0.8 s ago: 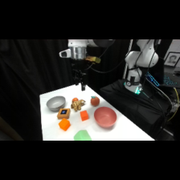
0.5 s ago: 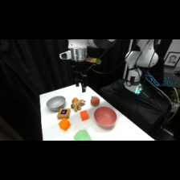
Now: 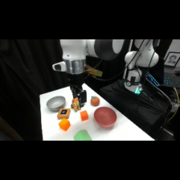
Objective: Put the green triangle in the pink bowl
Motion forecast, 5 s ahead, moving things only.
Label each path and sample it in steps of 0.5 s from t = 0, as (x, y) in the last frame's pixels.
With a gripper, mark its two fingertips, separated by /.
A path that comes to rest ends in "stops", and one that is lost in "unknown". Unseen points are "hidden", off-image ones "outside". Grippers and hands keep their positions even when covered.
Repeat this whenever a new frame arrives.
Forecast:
green triangle block: (83, 137) (83, 137) (83, 137) (83, 137) (83, 138) (82, 138) (83, 135) (89, 124) (99, 112) (101, 112) (102, 115)
gripper: (75, 97)/(81, 106) (74, 115)/(80, 127) (77, 127)/(83, 141) (80, 129)/(84, 143) (82, 133)/(85, 144) (82, 136)/(84, 141) (82, 134)/(83, 138) (90, 121)/(91, 125) (99, 111)/(101, 114) (102, 111)/(104, 114) (103, 111)/(105, 114)

